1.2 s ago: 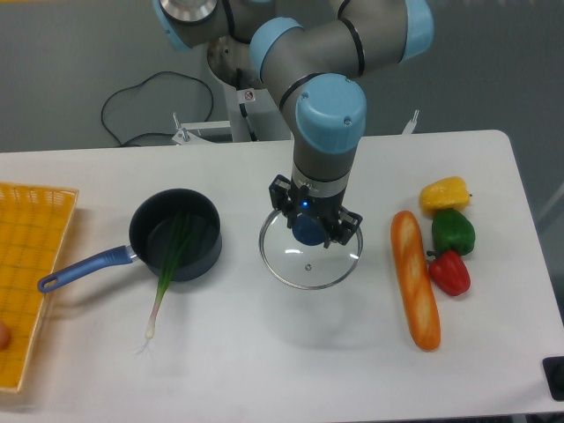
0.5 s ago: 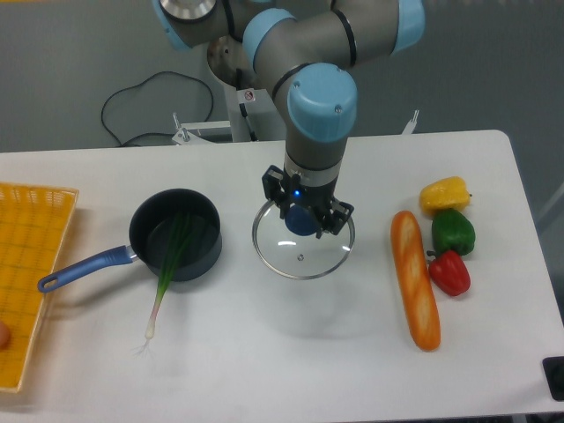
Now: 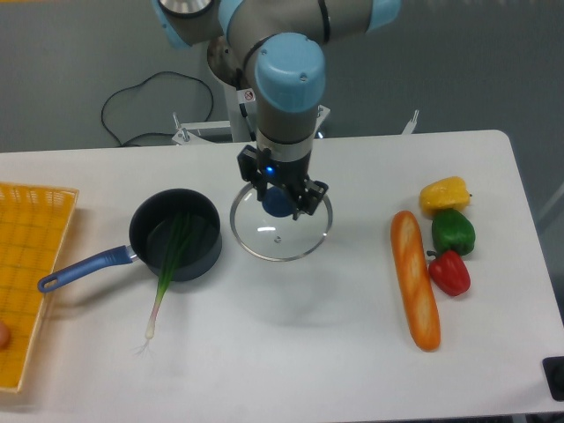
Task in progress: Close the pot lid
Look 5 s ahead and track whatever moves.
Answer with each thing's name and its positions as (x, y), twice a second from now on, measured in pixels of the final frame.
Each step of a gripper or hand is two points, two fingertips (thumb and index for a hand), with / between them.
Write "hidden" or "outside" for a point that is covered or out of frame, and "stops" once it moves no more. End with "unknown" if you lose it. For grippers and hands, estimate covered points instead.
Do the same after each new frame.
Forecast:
glass lid with blue knob: (281, 220) (244, 221) (217, 216) (197, 212) (184, 215) (174, 218) (171, 222) (168, 225) (167, 226) (170, 228) (172, 229)
gripper: (289, 213)/(271, 203) (250, 214)/(231, 206) (224, 206)/(206, 199) (201, 201)/(183, 195) (185, 203)/(168, 196) (178, 209)/(161, 201) (176, 213)/(159, 206) (173, 217)/(157, 210) (172, 218)/(156, 210) (173, 220)/(157, 213) (176, 222)/(159, 214)

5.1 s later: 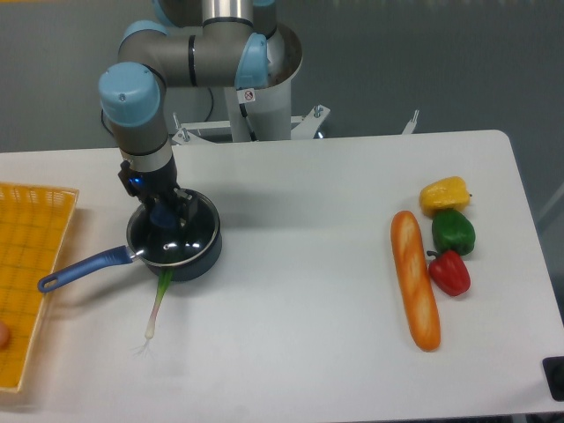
glass lid with blue knob: (173, 229) (171, 230) (171, 231) (171, 231) (171, 231) (171, 231) (171, 231) (171, 231) (171, 230) (168, 237) (159, 264)
dark saucepan with blue handle: (164, 238) (162, 237) (162, 237) (162, 237) (162, 237) (162, 237) (162, 237) (162, 237) (162, 237) (159, 244) (151, 271)
green onion: (165, 277) (166, 280) (167, 281) (167, 281) (167, 281) (167, 281) (167, 281) (167, 281) (167, 281) (171, 287) (173, 315)
human hand on the left: outside outside outside outside outside outside outside outside (89, 307)/(76, 282) (80, 309)/(77, 286) (80, 356)/(76, 329)
human hand on the right: outside outside outside outside outside outside outside outside outside (187, 413)/(201, 390) (197, 394)/(217, 372)
gripper: (176, 222)/(159, 215) (177, 223)/(159, 215) (182, 224)/(153, 211) (187, 224)/(148, 207) (184, 230)/(144, 212) (204, 232)/(161, 216) (255, 229)/(213, 208) (318, 212)/(275, 189) (363, 189)/(324, 160) (406, 171)/(368, 141) (423, 170)/(384, 139)

